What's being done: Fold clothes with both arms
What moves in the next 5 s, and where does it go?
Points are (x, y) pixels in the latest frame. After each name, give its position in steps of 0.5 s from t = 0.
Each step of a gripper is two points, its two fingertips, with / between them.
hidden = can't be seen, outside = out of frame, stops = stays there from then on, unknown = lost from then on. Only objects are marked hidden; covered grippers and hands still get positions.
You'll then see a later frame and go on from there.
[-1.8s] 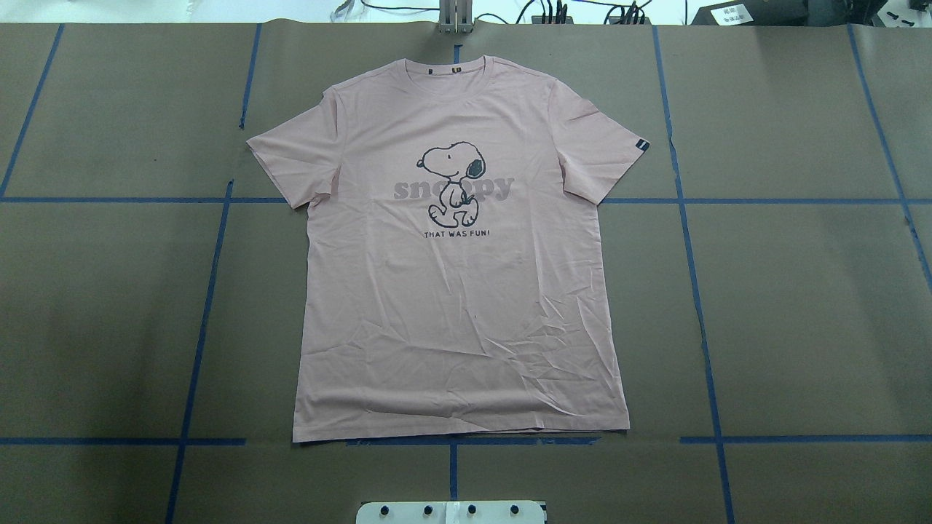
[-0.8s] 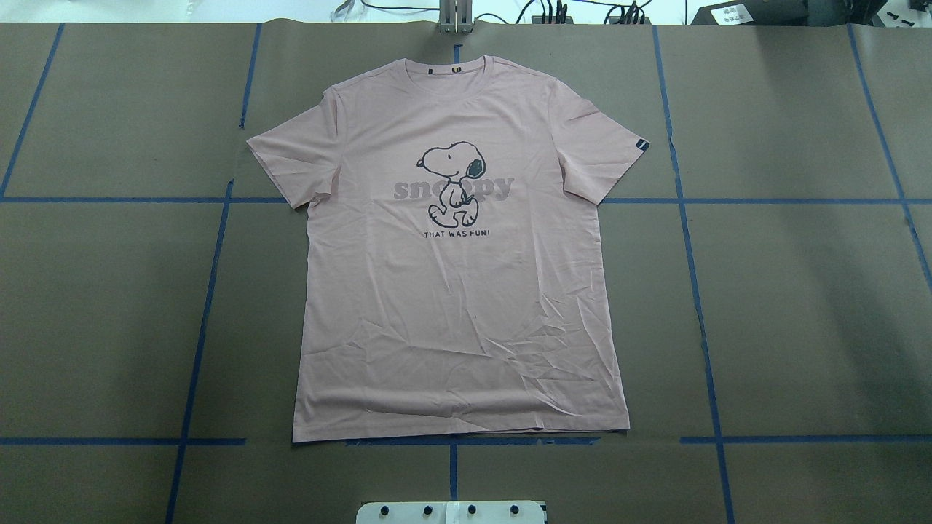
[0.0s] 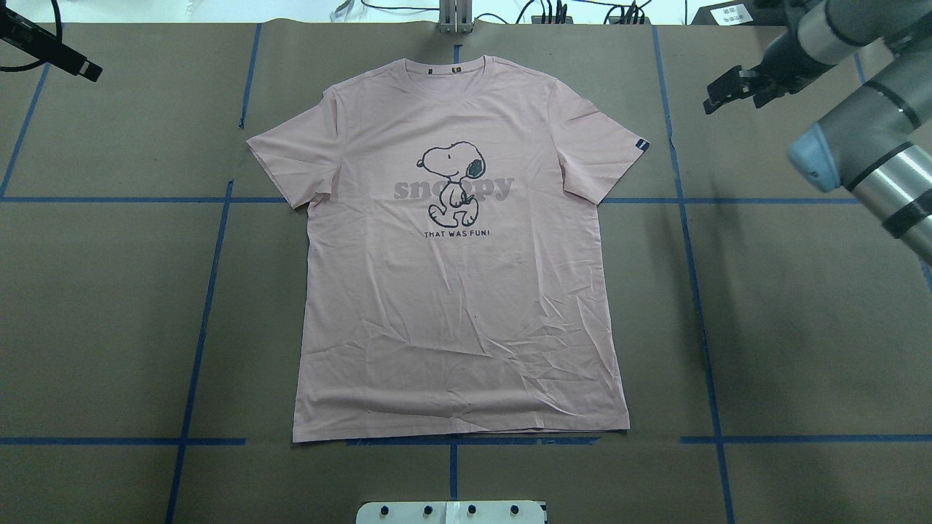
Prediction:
robot's left gripper: (52, 48)/(97, 76) (77, 47)/(128, 65) (86, 42)/(139, 54) (90, 41)/(142, 54) stops
robot's right gripper: (707, 110)/(753, 103) (628, 121)/(673, 115) (625, 131)/(667, 125) (623, 143)/(664, 136) (621, 150)/(657, 145) (626, 150)/(648, 146) (629, 144)/(630, 144) (588, 123)/(589, 123) (530, 133)/(531, 133) (512, 131)/(512, 131) (479, 136)/(508, 132)

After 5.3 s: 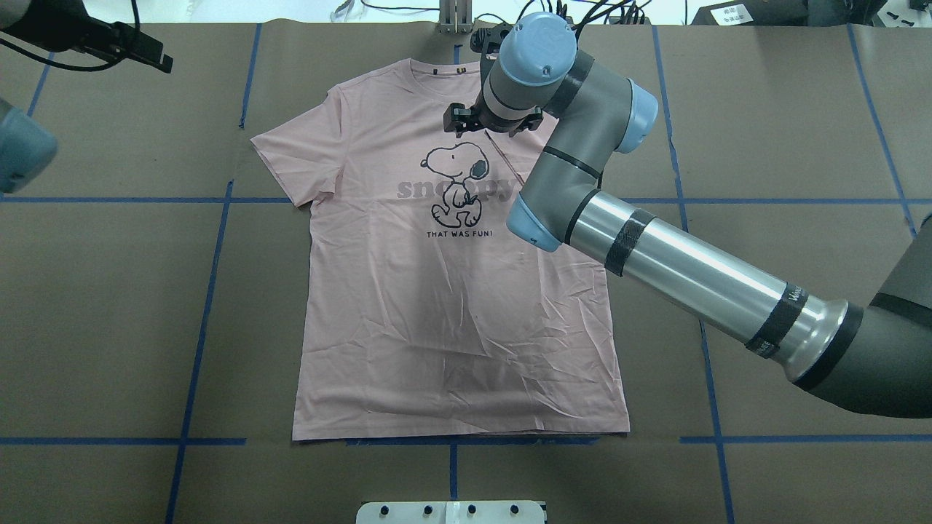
robot's left gripper: (123, 61)/(176, 70) (209, 115)/(261, 116) (231, 128)/(275, 127) (248, 136)/(281, 136) (264, 137)/(268, 137) (284, 128)/(285, 128) (346, 114)/(347, 114) (399, 111)/(401, 111) (394, 120)/(431, 113) (347, 160)/(399, 151) (256, 204)/(312, 204)
robot's right gripper: (461, 134)/(508, 133) (498, 146)/(553, 149) (547, 159)/(605, 165) (555, 159)/(613, 165) (555, 159)/(614, 165) (556, 159)/(615, 165) (560, 161)/(618, 167) (569, 164)/(625, 170) (570, 165)/(626, 172) (581, 199)/(637, 207) (592, 290)/(651, 302)

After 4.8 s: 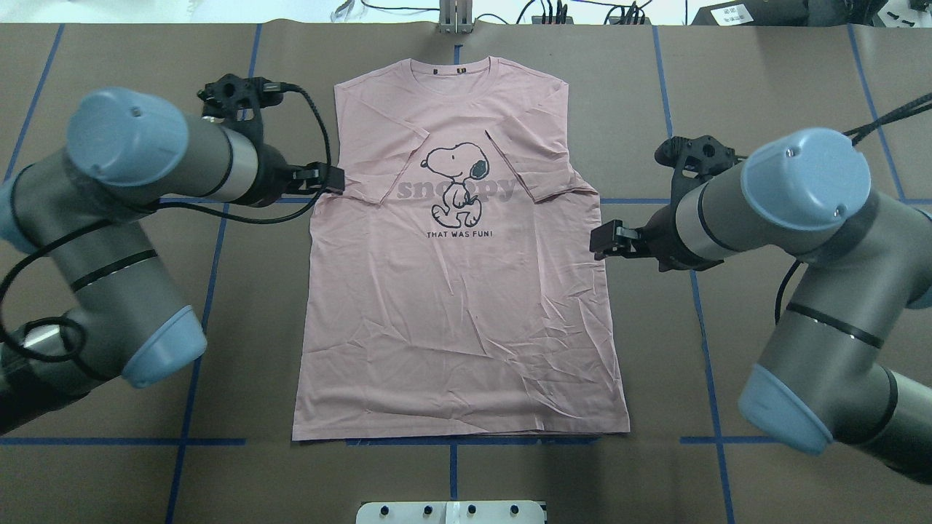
robot's left gripper: (282, 191)/(338, 188) (245, 218)/(301, 222) (247, 221)/(302, 225) (251, 219)/(306, 223) (258, 215)/(313, 219) (259, 213)/(314, 218) (261, 211)/(316, 216) (264, 208)/(319, 212) (264, 206)/(319, 210) (254, 222)/(309, 221) (268, 332)/(322, 317)
robot's right gripper: (597, 256)/(656, 267) (579, 351)/(638, 364) (583, 386)/(641, 396) (587, 394)/(645, 403) (589, 400)/(646, 409) (591, 404)/(641, 413) (595, 407)/(641, 415) (597, 412)/(638, 418) (616, 418)/(617, 418) (607, 415)/(608, 415) (596, 411)/(598, 411)

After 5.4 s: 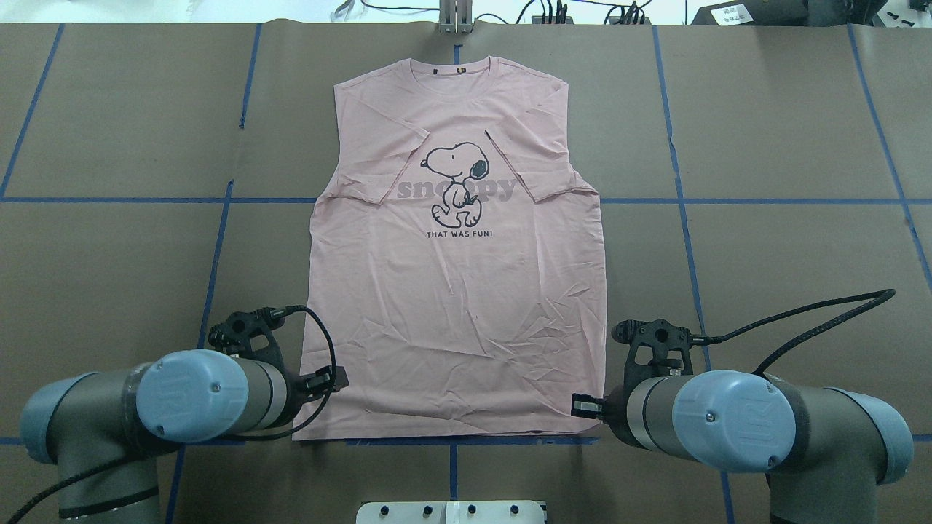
pink Snoopy T-shirt: (454, 259) (454, 259) (454, 259) (454, 259) (455, 259) (456, 286) (454, 320) (452, 331) (451, 277) (446, 257) (440, 246)
robot's left gripper: (282, 401)/(336, 381) (281, 433)/(334, 412) (283, 432)/(329, 414) (301, 426)/(319, 419) (315, 423)/(316, 422) (300, 438)/(301, 437) (273, 511)/(275, 510) (297, 461)/(299, 460) (293, 316)/(294, 316) (291, 233)/(292, 233) (277, 175)/(278, 174)
robot's right gripper: (596, 409)/(597, 409) (596, 409)/(597, 409) (597, 409)/(598, 409) (599, 409)/(600, 409) (599, 408)/(600, 409) (611, 419)/(612, 419) (649, 481)/(650, 482) (605, 422)/(606, 422) (590, 268)/(591, 268) (588, 191)/(589, 190) (585, 177)/(585, 177)

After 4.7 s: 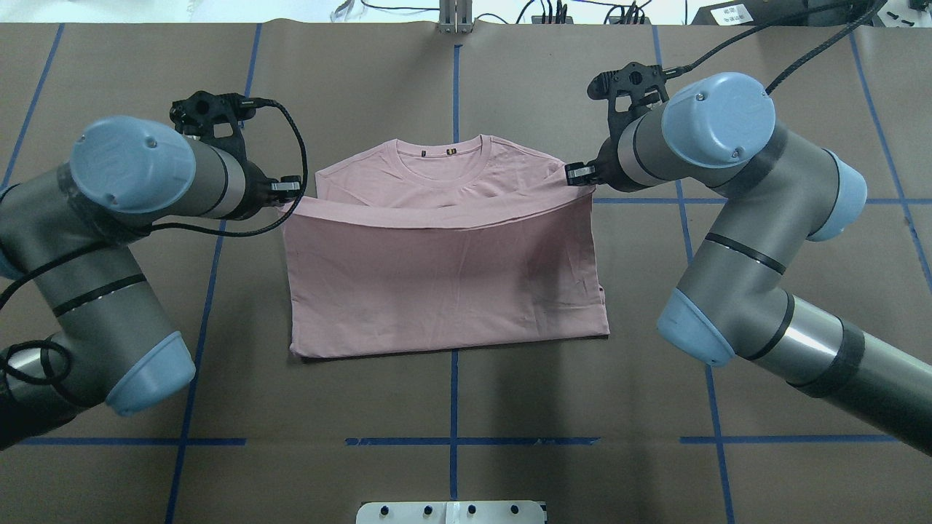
robot's left gripper: (280, 200)/(281, 200) (277, 172)/(278, 171) (283, 170)/(284, 169) (290, 168)/(291, 168) (293, 168)/(295, 167) (271, 168)/(317, 162) (274, 162)/(326, 155) (280, 158)/(332, 149) stops
robot's right gripper: (588, 180)/(590, 179) (582, 172)/(583, 172) (578, 148)/(579, 148) (571, 138)/(572, 138) (570, 140)/(574, 140) (559, 143)/(592, 140) (569, 167)/(621, 169) (579, 249)/(632, 259) (570, 284)/(622, 293) (569, 289)/(621, 297) (572, 295)/(613, 301)

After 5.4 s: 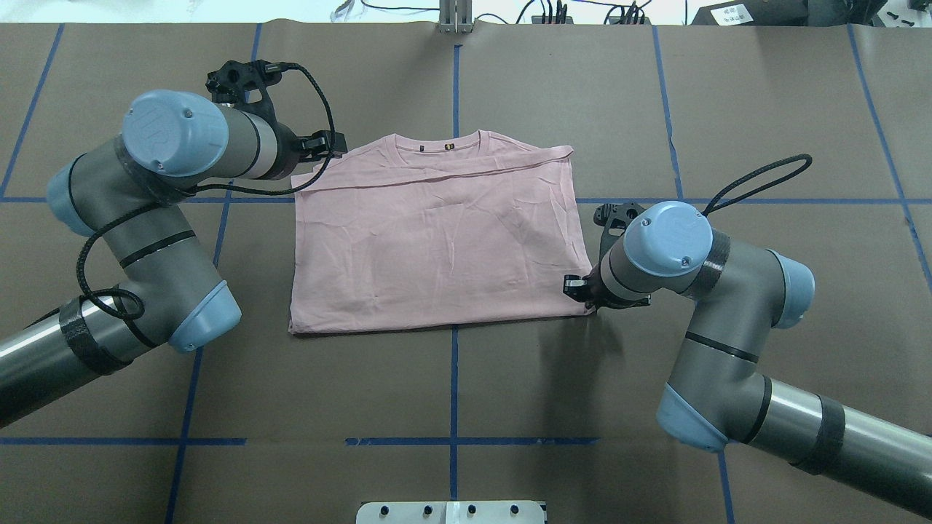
pink Snoopy T-shirt: (441, 236) (447, 240) (483, 265) (537, 331) (547, 361) stops
robot's left gripper: (286, 163)/(337, 151) (287, 163)/(339, 152) (289, 162)/(341, 150) (290, 159)/(343, 148) (298, 170)/(350, 159) (331, 277)/(383, 257) (345, 356)/(396, 331) (349, 378)/(398, 352) (355, 379)/(393, 358) (376, 369)/(377, 369) (371, 346)/(372, 345)
robot's right gripper: (588, 303)/(594, 304) (592, 304)/(594, 304) (637, 342)/(638, 343) (664, 463)/(666, 463) outside (609, 416)/(669, 437) (615, 335)/(676, 352) (616, 325)/(676, 342) stops

